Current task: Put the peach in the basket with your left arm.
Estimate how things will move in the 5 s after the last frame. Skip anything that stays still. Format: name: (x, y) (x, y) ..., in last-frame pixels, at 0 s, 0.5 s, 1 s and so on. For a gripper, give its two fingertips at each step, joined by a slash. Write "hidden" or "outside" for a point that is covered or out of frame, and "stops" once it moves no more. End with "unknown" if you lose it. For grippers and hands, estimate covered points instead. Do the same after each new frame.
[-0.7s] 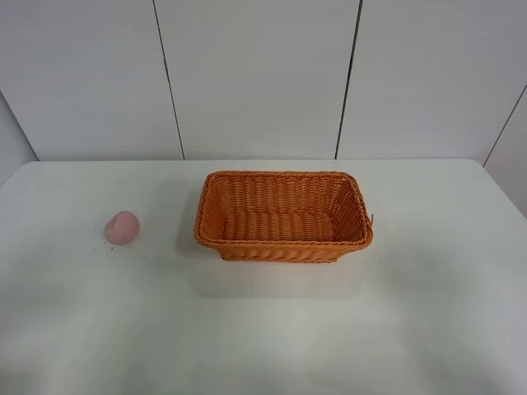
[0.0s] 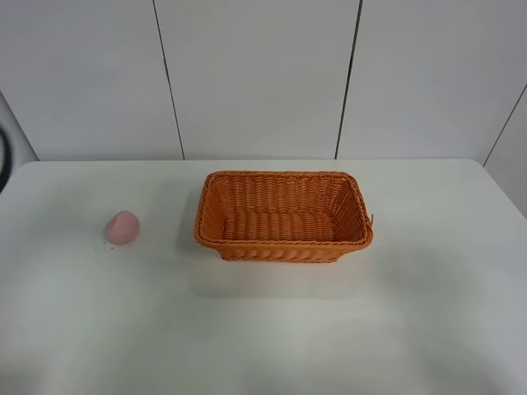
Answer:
pink peach: (122, 228) (122, 228) (122, 228) (112, 214) (127, 172) (178, 170) (235, 205) (269, 228) stops
black robot gripper: outside outside (101, 230)/(137, 230) (98, 212)/(122, 214) (120, 165)/(134, 170) (168, 157)/(188, 165) (220, 182)/(251, 194) (239, 174)/(277, 186) (156, 151)/(195, 157) (83, 176)/(125, 177) (45, 205)/(92, 203)

